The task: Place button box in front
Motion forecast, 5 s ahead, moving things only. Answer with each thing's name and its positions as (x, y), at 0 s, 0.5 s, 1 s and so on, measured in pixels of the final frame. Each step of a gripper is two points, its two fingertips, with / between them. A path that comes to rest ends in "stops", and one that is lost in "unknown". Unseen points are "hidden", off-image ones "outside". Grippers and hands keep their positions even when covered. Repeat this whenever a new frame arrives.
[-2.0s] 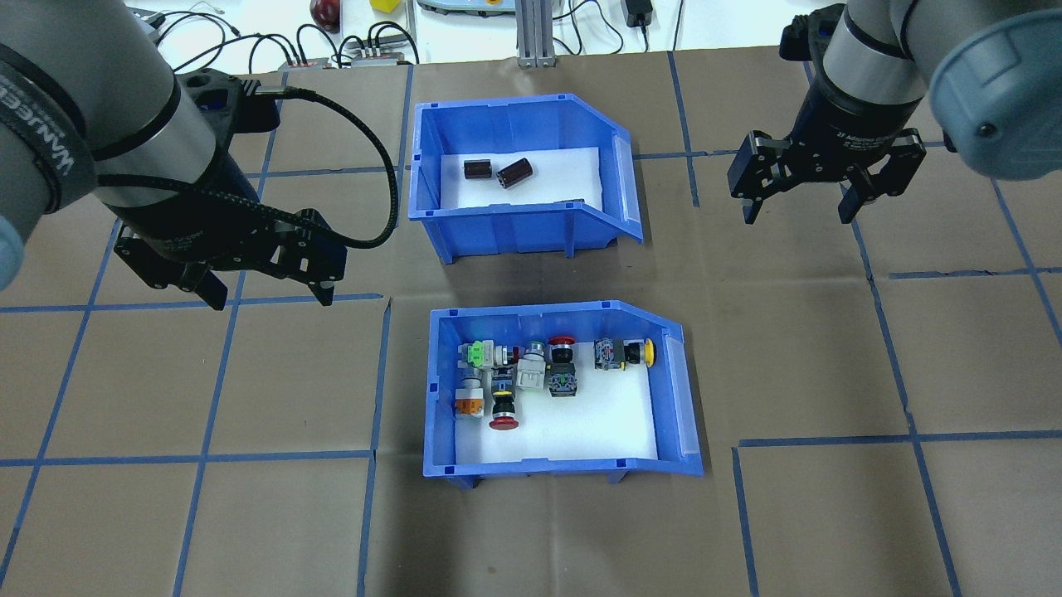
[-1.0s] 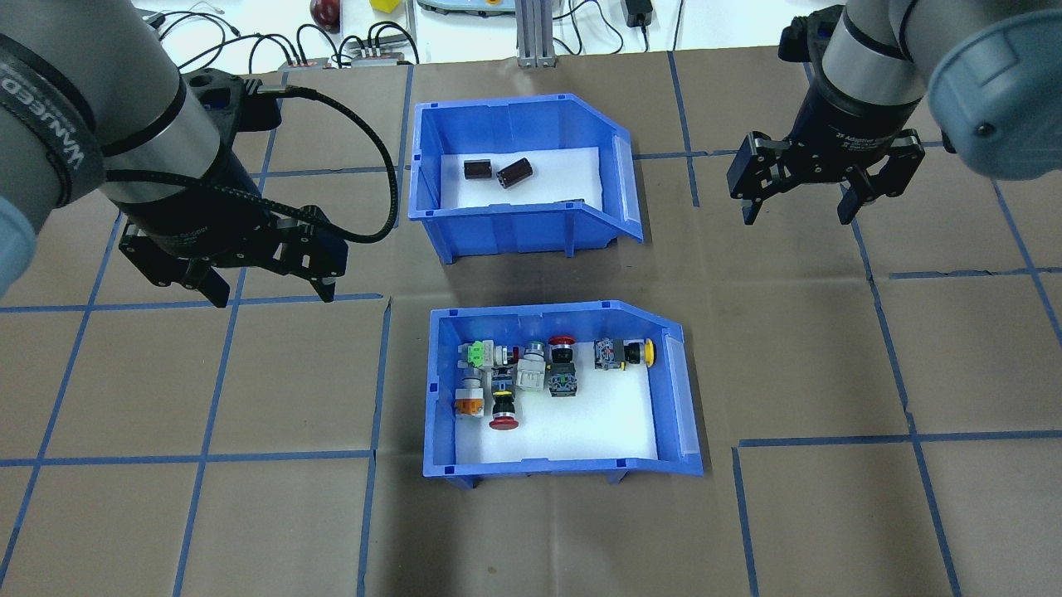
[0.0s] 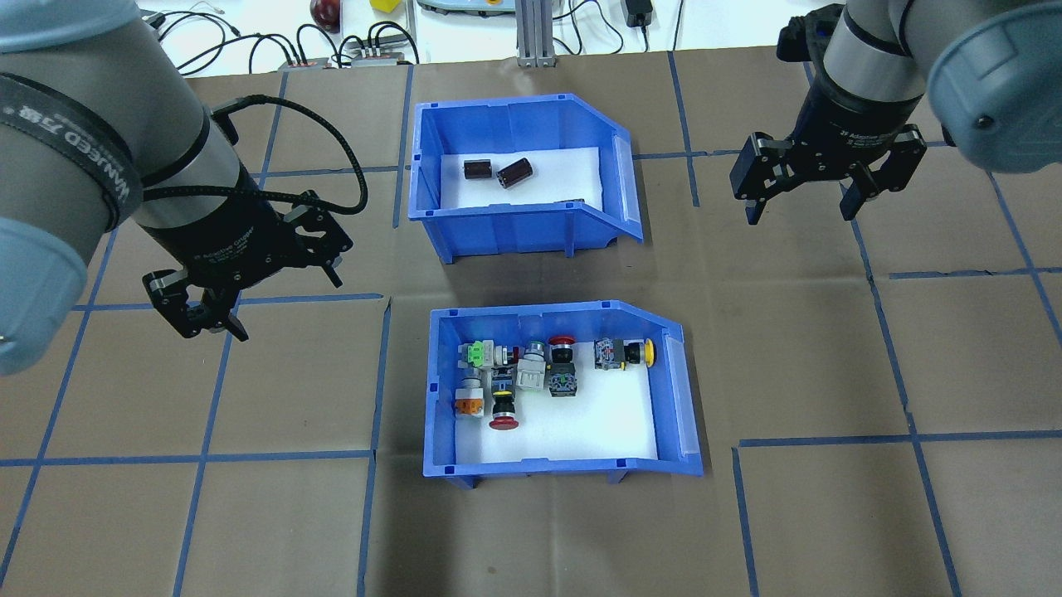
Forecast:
blue bin with buttons: (561, 391) (561, 391) (561, 391) (561, 391) (561, 391) (561, 391) (561, 391) (561, 391) (546, 364) (491, 348) (453, 333)
blue bin with capacitors: (524, 177) (524, 177) (524, 177) (524, 177) (524, 177) (524, 177) (524, 177) (524, 177) (524, 175) (526, 150) (609, 106)
robot's left gripper: (246, 329)/(331, 282) (302, 420)/(356, 341) (387, 501)/(411, 416) (451, 520)/(464, 436) (501, 500)/(504, 422) (512, 503)/(514, 429) (527, 491)/(527, 466) (531, 474)/(531, 474) (510, 440)/(510, 439) (448, 425)/(448, 425) (409, 413)/(409, 413)
robot's right gripper: (753, 219)/(842, 216) (756, 209)/(835, 189) (743, 179)/(804, 145) (713, 175)/(741, 124) (641, 188)/(651, 132) (562, 189)/(563, 133) (499, 213)/(497, 160) (500, 245)/(499, 227) (504, 221)/(504, 218) (510, 194)/(509, 192) (588, 148)/(587, 145)

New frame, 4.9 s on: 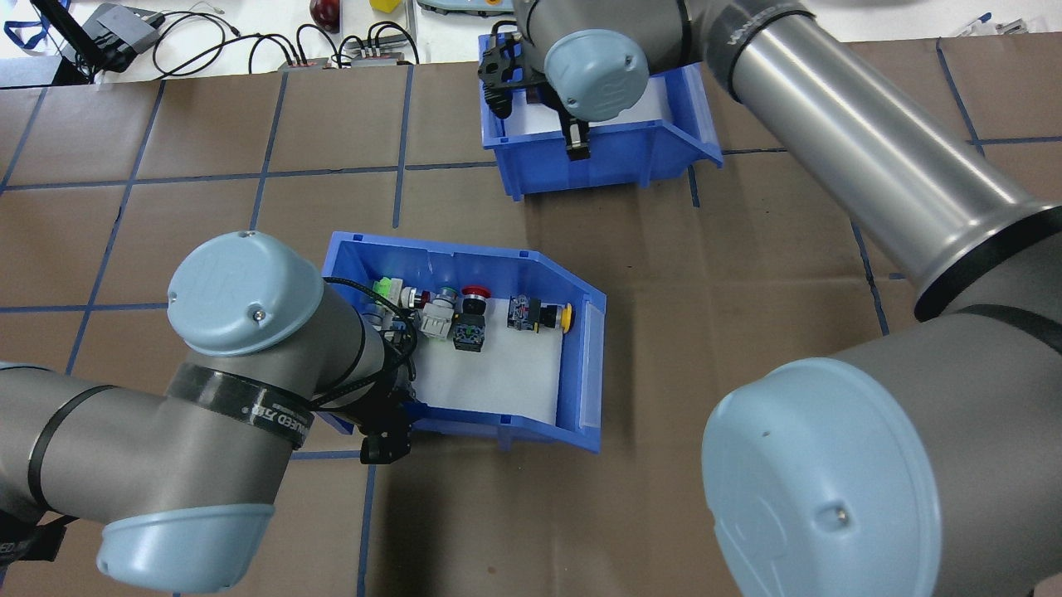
blue bin with buttons: (458, 338) (422, 288) (442, 205) (510, 172) (537, 172) (540, 182) stops
blue bin with capacitors: (597, 109) (706, 81) (803, 91) (868, 138) (889, 183) (886, 215) (882, 247) (855, 294) (811, 323) (672, 343) (620, 360)
robot's left gripper: (414, 417)/(414, 417) (373, 362)/(373, 361) (406, 267)/(406, 267) (484, 221)/(484, 218) (509, 227)/(508, 219) (515, 250)/(513, 196) (506, 230)/(514, 173) (431, 187)/(478, 130) (311, 158)/(397, 122) (256, 179)/(349, 180) (248, 208)/(339, 212)
robot's right gripper: (575, 153)/(575, 151) (698, 115)/(697, 112) (801, 129)/(800, 126) (875, 183)/(873, 180) (902, 236)/(900, 232) (899, 267)/(897, 263) (888, 309)/(887, 304) (853, 361)/(852, 356) (754, 406)/(753, 400) (641, 427)/(640, 420) (586, 446)/(586, 435)

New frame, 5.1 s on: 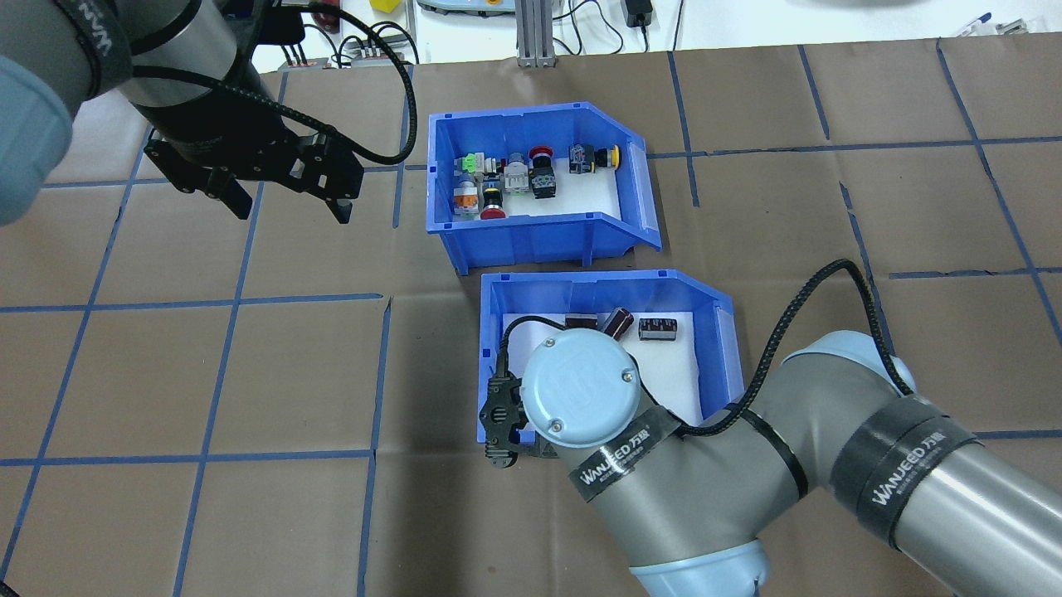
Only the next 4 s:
robot's right gripper: (584, 452)/(584, 430) (584, 479)/(583, 403) (602, 469)/(603, 386) (671, 388)/(690, 308) (704, 278)/(765, 223) (720, 198)/(801, 178) (753, 175)/(841, 177) (759, 174)/(849, 182) (753, 181)/(844, 184)

